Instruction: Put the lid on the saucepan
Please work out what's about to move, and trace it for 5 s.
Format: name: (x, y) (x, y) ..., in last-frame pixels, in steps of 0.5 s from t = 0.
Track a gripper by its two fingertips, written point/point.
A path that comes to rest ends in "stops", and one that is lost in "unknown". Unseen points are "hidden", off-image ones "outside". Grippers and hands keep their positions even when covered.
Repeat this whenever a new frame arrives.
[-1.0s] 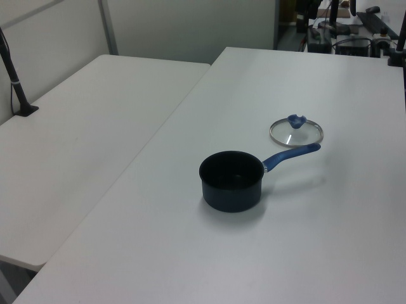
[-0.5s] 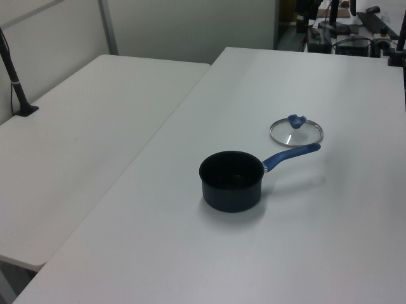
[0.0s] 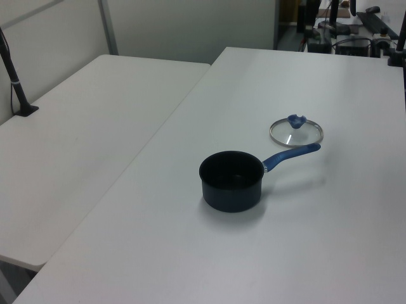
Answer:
glass lid with blue knob: (296, 132) (296, 132) (296, 132) (296, 132) (296, 132) (293, 133) (276, 111) (250, 127) (233, 147) (233, 161) (233, 166)
gripper: (311, 26)/(308, 38) (311, 68)/(303, 82) (302, 99)/(293, 114) (301, 110)/(291, 125) (299, 119)/(291, 134) (298, 124)/(292, 134) (285, 101)/(278, 110) (258, 118)/(247, 126) (240, 135)/(226, 143) (241, 149)/(227, 158) (241, 154)/(227, 163)

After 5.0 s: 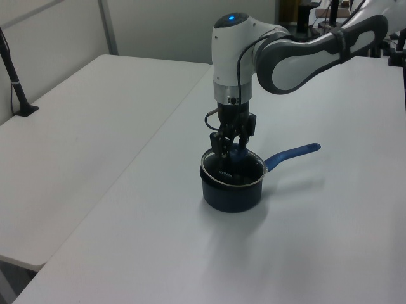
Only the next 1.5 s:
gripper: (241, 154)/(227, 163) (244, 152)/(225, 165) (244, 131)/(220, 144) (291, 62)/(267, 76)

